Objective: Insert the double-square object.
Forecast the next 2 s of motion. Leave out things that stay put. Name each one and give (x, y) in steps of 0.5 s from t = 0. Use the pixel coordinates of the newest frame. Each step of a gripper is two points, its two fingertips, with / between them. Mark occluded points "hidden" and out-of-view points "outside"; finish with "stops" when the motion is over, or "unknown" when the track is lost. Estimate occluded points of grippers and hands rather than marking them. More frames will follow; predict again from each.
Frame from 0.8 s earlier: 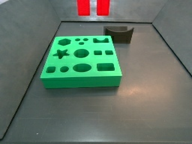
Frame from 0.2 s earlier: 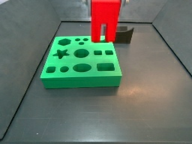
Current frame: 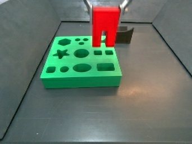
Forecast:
red double-square peg: (106, 26) (104, 38) (105, 38) (105, 44) (105, 50)
robot gripper: (91, 24)/(119, 24) (92, 37)/(116, 37) (92, 37)/(116, 37) (93, 43)/(116, 43) (94, 49)/(116, 49)

